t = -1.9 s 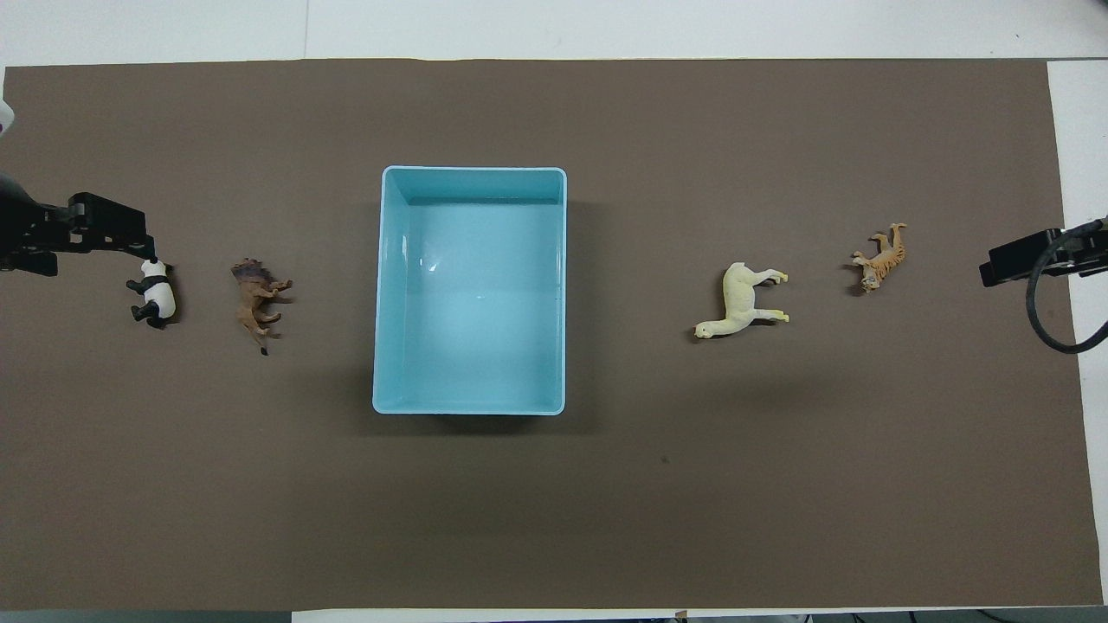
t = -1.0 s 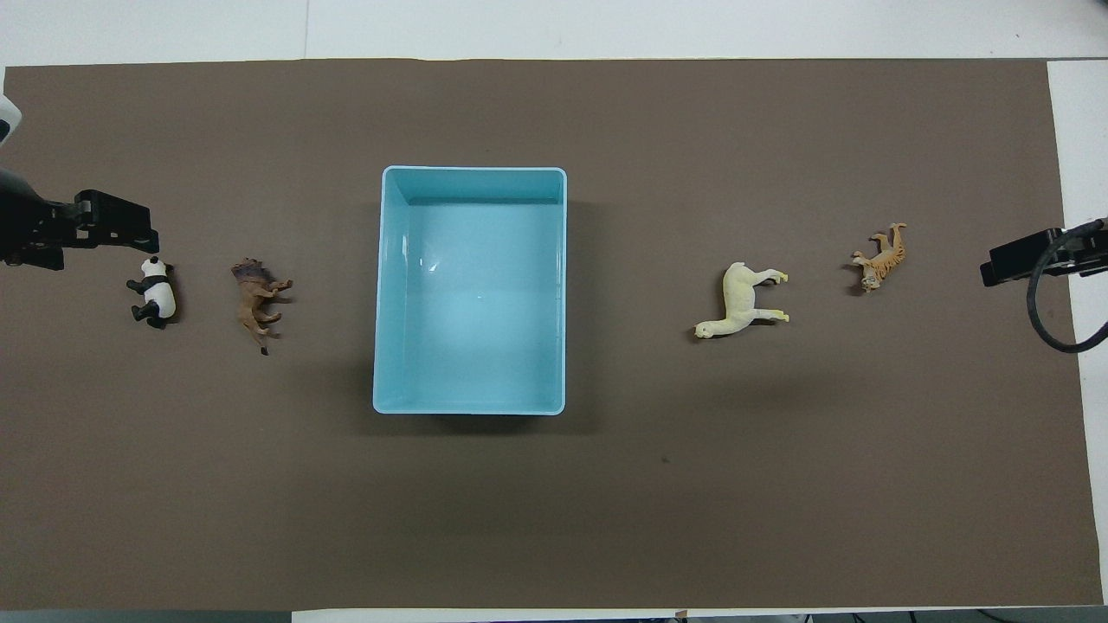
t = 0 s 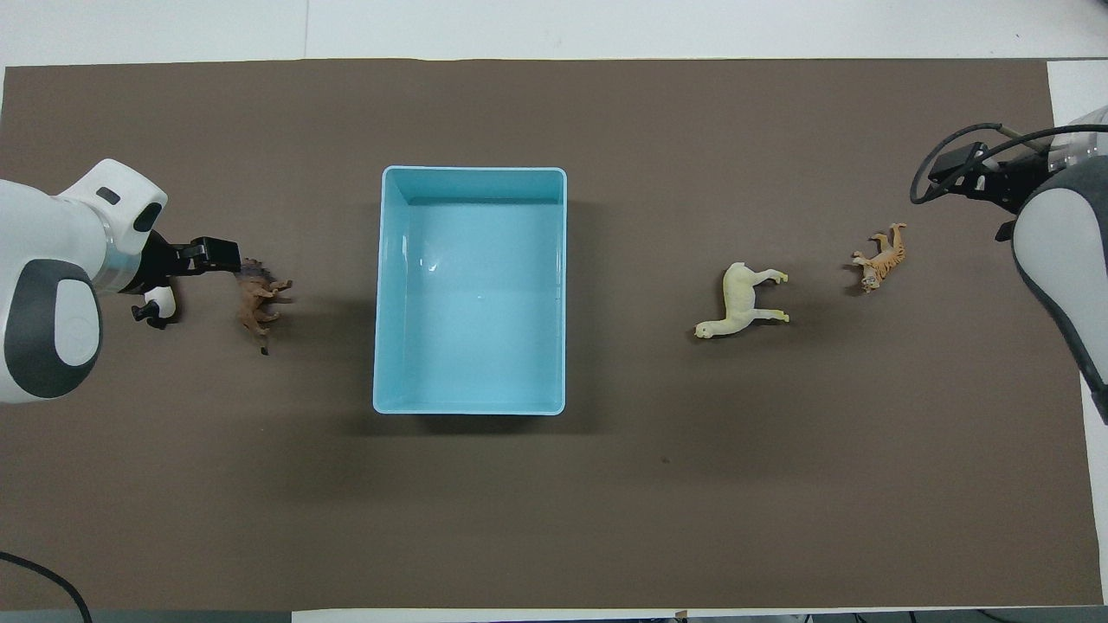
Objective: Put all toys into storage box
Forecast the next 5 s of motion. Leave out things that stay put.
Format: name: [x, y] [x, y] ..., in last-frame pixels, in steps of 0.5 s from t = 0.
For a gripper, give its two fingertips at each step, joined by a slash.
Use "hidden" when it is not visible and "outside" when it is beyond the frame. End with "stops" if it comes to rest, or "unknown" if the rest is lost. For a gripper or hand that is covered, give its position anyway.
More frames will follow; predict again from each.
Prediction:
brown toy lion: [258, 299] [258, 299] [258, 299] [253, 301] [254, 293] [341, 254] [432, 269] [440, 287] stops
orange toy tiger: [883, 260] [883, 260] [883, 260] [883, 260] [883, 260] [886, 260] [886, 254] [807, 216] [602, 220] [495, 282] [488, 291]
robot's left gripper: [230, 260]/[164, 275] [257, 263]/[196, 276] [268, 268]/[211, 279] [261, 270]/[229, 277] [263, 259]/[235, 269] [326, 203]/[298, 224] [431, 232]/[406, 253] [413, 212]/[361, 260] [246, 205]/[182, 237] [179, 257]/[113, 269] [160, 291]/[96, 299]
robot's right gripper: [998, 230]/[932, 191] [969, 245]/[916, 200] [934, 257]/[887, 214] [913, 256]/[873, 210] [904, 277]/[863, 233] [892, 274]/[866, 247] [900, 257]/[882, 243] [866, 207]/[843, 195] [616, 215]/[592, 201] [506, 258]/[473, 239] [616, 246]/[548, 212]

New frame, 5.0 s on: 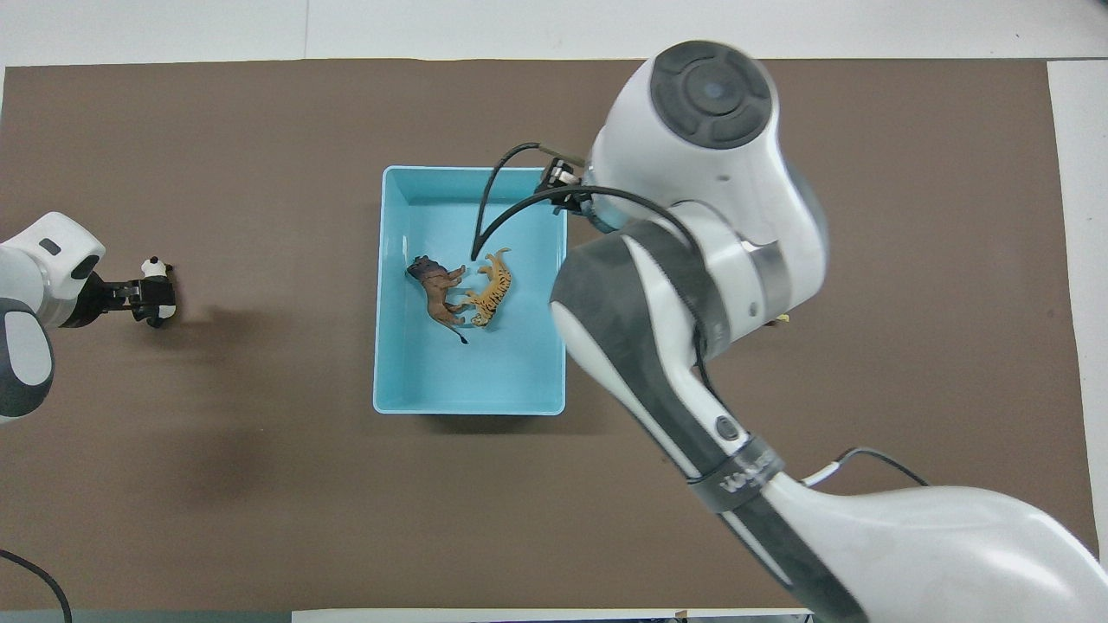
black and white toy panda: [154, 292] [154, 292] [154, 292] [153, 292] [152, 286] [201, 248] [321, 241] [437, 272] [471, 309] [485, 324] [486, 323]
cream toy llama: [743, 301] hidden [743, 301] [743, 301] [743, 301] [742, 301] [741, 301] [726, 290] [658, 251] [553, 239] [479, 247]
robot's left gripper: [161, 294]/[97, 303] [169, 305]/[107, 315] [170, 297]/[109, 307] [174, 298]/[123, 307] [165, 297]/[140, 302] [239, 248]/[213, 259] [395, 245]/[369, 264] [459, 269]/[429, 291] [406, 226]/[347, 276] [252, 267]/[171, 298] [190, 292]/[102, 310]
robot's right gripper: [632, 241]/[564, 207] [799, 221]/[726, 208] [810, 263]/[745, 260] [784, 279]/[721, 270] [767, 300]/[707, 286] [772, 297]/[712, 289] [755, 300]/[722, 296] [766, 287]/[740, 283] [752, 224]/[724, 214] [546, 240]/[518, 224] [517, 251]/[473, 227]

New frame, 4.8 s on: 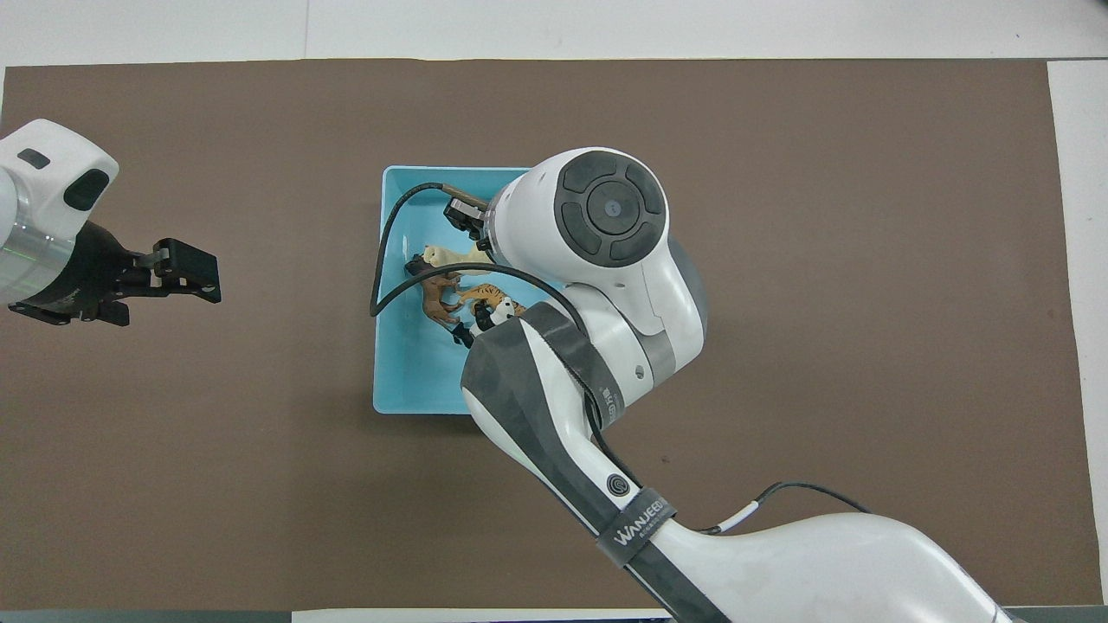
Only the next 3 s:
cream toy llama: [473, 251] [492, 238] [511, 227] stops
robot's left gripper: [207, 289]/[122, 312] [197, 291]/[110, 305] [210, 297]/[122, 304] [200, 285]/[111, 293] [201, 273]/[113, 281] [200, 269]/[112, 277] [198, 264]/[110, 273]
robot's right gripper: [507, 248]/[478, 232] [566, 264]/[497, 234] [843, 213]/[757, 204] [1093, 259]/[1000, 258] [1098, 271]/[1004, 270] [1089, 268]/[996, 269] [1086, 270]/[993, 272]

